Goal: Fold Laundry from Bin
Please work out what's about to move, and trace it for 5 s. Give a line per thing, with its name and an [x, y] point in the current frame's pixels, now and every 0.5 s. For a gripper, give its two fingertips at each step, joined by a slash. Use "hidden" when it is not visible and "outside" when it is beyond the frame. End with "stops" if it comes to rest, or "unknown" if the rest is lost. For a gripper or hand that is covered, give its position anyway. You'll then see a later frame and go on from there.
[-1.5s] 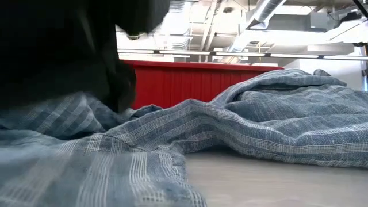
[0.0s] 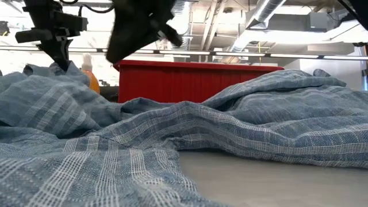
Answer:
left gripper: [64, 71]/[67, 70] [45, 54]/[60, 56] [27, 37]/[52, 43] [7, 68]/[39, 66] [5, 89]/[35, 83] [14, 97]/[42, 92] [19, 89]/[45, 83] [12, 62]/[40, 58] [0, 84]/[32, 82] [0, 93]/[44, 91] [16, 95]/[56, 92]
right gripper: [108, 60]/[114, 63] [160, 42]/[166, 46] [213, 25]/[217, 28] [232, 19]/[237, 22] [234, 19]/[238, 22] [233, 20]/[237, 23] [232, 20]/[236, 23] [232, 18]/[236, 21] [230, 18]/[234, 21] [229, 18]/[233, 21] [224, 17]/[228, 20]

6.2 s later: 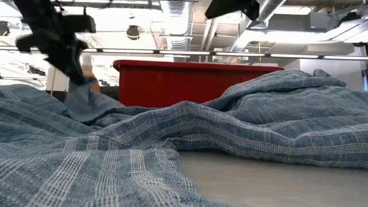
left gripper: [80, 86]/[83, 84] [81, 93]/[84, 91] [82, 100]/[85, 98] [83, 104]/[86, 102] [85, 103]/[88, 101] [89, 103]/[93, 101] [90, 103]/[94, 102] [87, 99]/[91, 97] [93, 100]/[96, 98] [98, 106]/[102, 104] [106, 74]/[109, 73]
right gripper: [205, 16]/[209, 18] [174, 35]/[179, 36] [142, 54]/[148, 54] [115, 78]/[122, 77] [93, 111]/[102, 107] [86, 119]/[94, 117] [89, 119]/[95, 119] [101, 99]/[105, 100] [144, 107]/[148, 107] [156, 115]/[160, 116] [165, 96]/[170, 96]

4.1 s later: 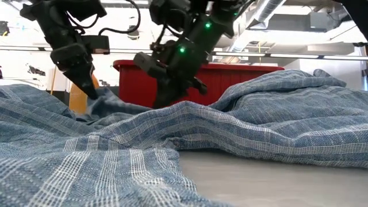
left gripper: [94, 100]/[98, 98] [99, 107]/[103, 105] [108, 66]/[111, 65] outside outside outside outside outside outside outside outside
right gripper: [154, 110]/[158, 110] [156, 117]/[161, 117] [167, 91]/[172, 91] outside outside outside outside outside outside outside outside

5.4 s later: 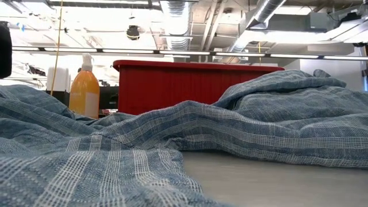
blue striped garment: [167, 137] [167, 125] [167, 113] [184, 82] [182, 91] [178, 106] [175, 110] [175, 112] [174, 114] [187, 97] [162, 126]

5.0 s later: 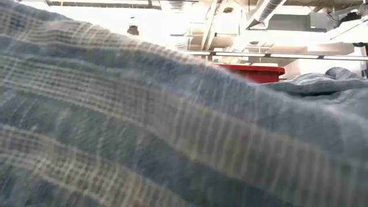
blue striped garment: [162, 126] [164, 120] [165, 120] [166, 120] [178, 138] [178, 132] [178, 112] [178, 92] [171, 96] [166, 99] [163, 99]
right gripper: outside outside outside outside outside outside outside [321, 48]/[325, 48] [319, 64]/[324, 64] [310, 76]/[314, 76] [305, 77]/[309, 77]

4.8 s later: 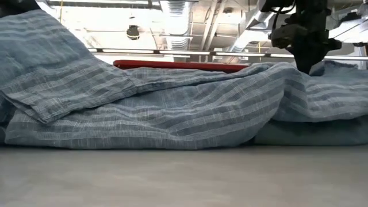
right gripper: [304, 76]/[308, 76] [306, 78]/[310, 78] [281, 58]/[287, 60] [266, 37]/[274, 43] [262, 36]/[269, 43] [256, 45]/[262, 52] [251, 54]/[255, 61] [239, 78]/[244, 82] [228, 78]/[233, 80] [199, 63]/[204, 67] [144, 35]/[151, 44]

